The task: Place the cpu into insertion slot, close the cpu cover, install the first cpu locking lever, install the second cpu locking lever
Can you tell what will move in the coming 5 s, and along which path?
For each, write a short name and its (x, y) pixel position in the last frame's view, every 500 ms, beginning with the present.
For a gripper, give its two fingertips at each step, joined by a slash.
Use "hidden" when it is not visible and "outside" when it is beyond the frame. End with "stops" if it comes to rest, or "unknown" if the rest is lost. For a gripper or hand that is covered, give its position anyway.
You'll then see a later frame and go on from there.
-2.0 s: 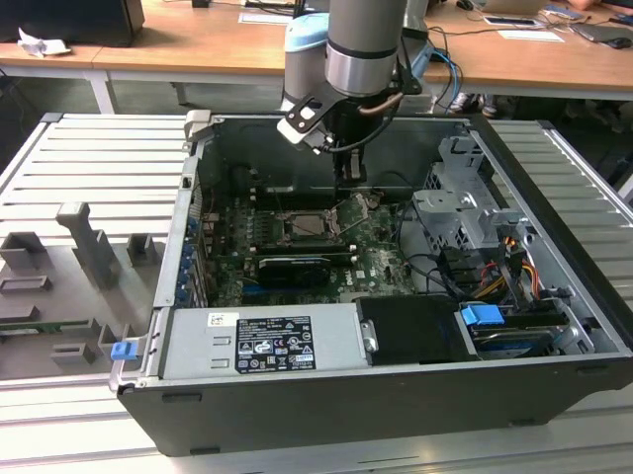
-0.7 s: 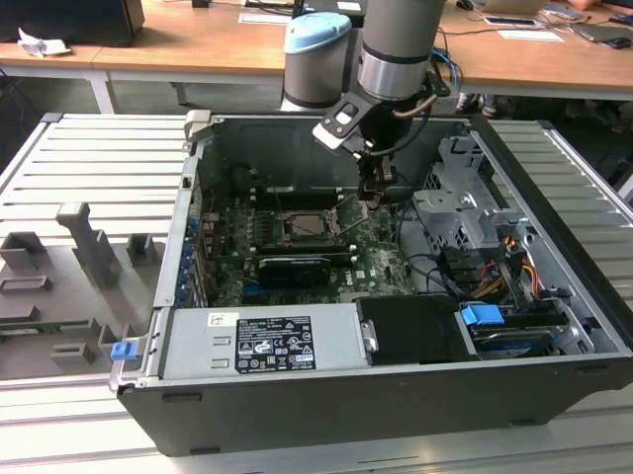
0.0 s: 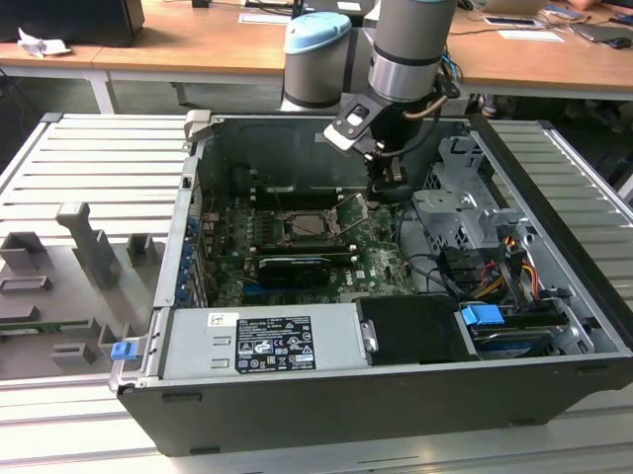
metal CPU socket cover: (349, 213) (349, 213) (349, 213) (349, 213) (349, 213) (349, 213) (348, 212) (344, 211) (340, 210) (336, 210) (334, 209)
gripper: (379, 211)/(379, 211) (383, 213)/(383, 212) (386, 215)/(386, 215) (386, 218)/(386, 218) (385, 218)/(385, 217) (384, 217)/(384, 217) (381, 217)/(381, 216) (376, 217)/(376, 217) (365, 218)/(365, 217) (357, 218)/(357, 218) (354, 218)/(354, 218)

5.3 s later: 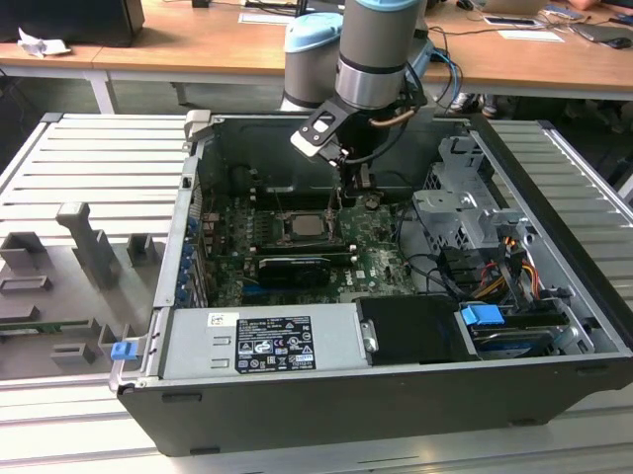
metal CPU socket cover: (332, 209) (317, 219) (309, 225) stops
gripper: (352, 218)/(352, 218) (347, 219)/(347, 218) (342, 220)/(341, 220) (332, 224)/(332, 224) (323, 225)/(323, 225) (318, 226)/(318, 225) (314, 226)/(314, 226) (312, 226)/(312, 226) (312, 223)/(312, 223) (313, 214)/(313, 213) (313, 208)/(313, 208)

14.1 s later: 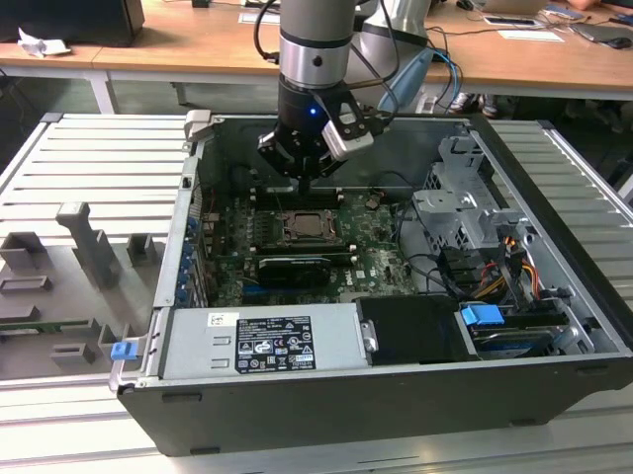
gripper: (306, 212)/(306, 212) (305, 212)/(305, 212) (304, 212)/(304, 212) (303, 212)/(302, 212) (301, 212)/(301, 212) (301, 212)/(300, 212) (300, 212)/(300, 213) (299, 213)/(299, 213) (292, 212)/(292, 212) (284, 213)/(283, 213) (275, 213)/(275, 213)

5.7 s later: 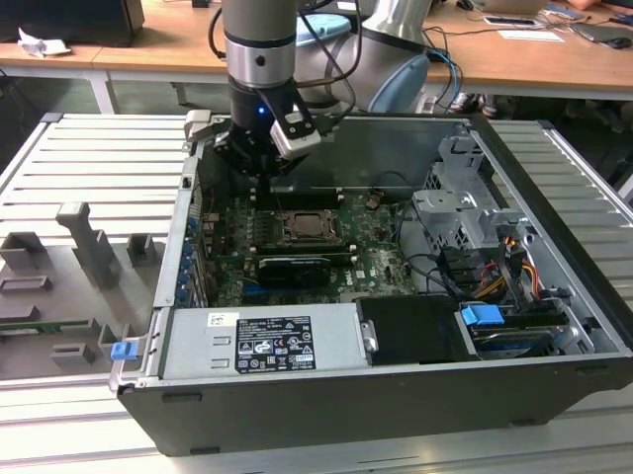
thin metal CPU locking lever: (279, 201) (279, 201) (279, 201) (280, 201) (282, 199) (299, 202) stops
gripper: (266, 212)/(266, 212) (265, 209)/(264, 209) (264, 207)/(264, 207) (264, 204)/(263, 204) (268, 202)/(268, 202) (292, 202)/(292, 202) (300, 203)/(299, 203) (300, 202)/(300, 202) (301, 202)/(301, 202) (304, 207)/(303, 207) (304, 207)/(304, 207)

